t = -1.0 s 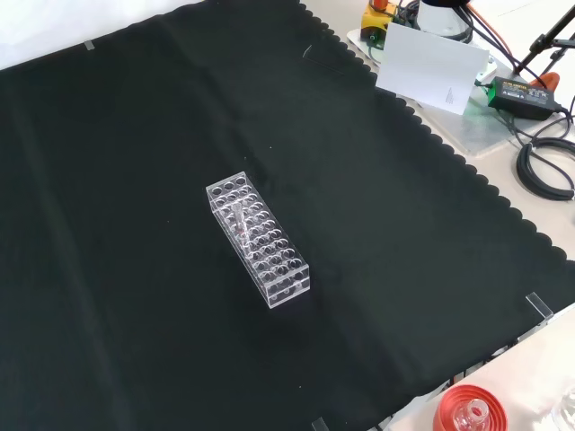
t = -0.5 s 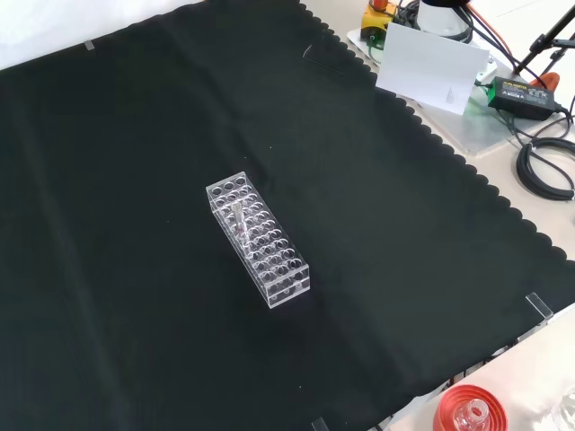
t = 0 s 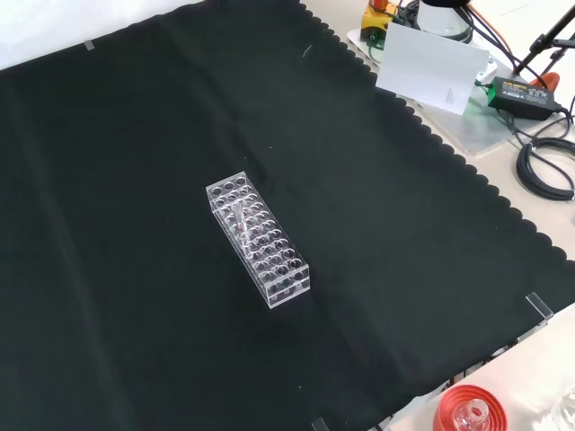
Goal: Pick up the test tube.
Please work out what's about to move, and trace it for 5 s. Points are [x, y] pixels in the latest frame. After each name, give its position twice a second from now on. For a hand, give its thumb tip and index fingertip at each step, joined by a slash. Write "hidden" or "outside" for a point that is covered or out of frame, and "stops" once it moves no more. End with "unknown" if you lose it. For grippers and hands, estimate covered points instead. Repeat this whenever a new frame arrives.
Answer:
white five-fingered robot hand: outside outside [264, 25]/[191, 18] [262, 75]/[191, 79] [259, 125]/[191, 140] [259, 161]/[194, 181] [256, 183]/[197, 206] [257, 203]/[203, 228] [261, 207]/[214, 229] [261, 207]/[223, 226] [259, 212]/[226, 229]

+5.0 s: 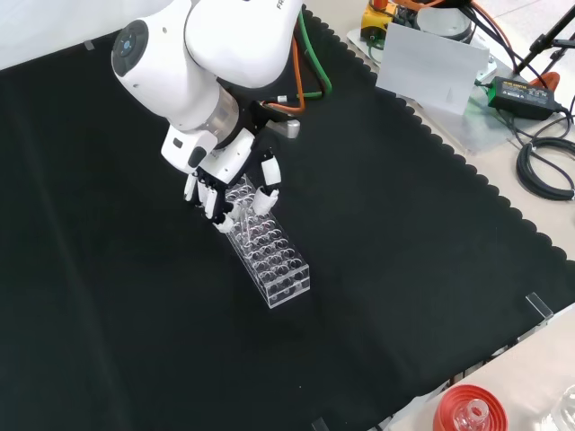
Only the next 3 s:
clear test tube: [245, 230] [249, 230] [248, 229] [246, 225] [244, 218] [237, 208] [230, 201]
white five-fingered robot hand: [259, 212]/[226, 229] [260, 213]/[241, 225] [252, 214]/[240, 224] [249, 211]/[238, 221] [246, 205]/[236, 214] [241, 193]/[230, 202] [237, 184]/[225, 192]

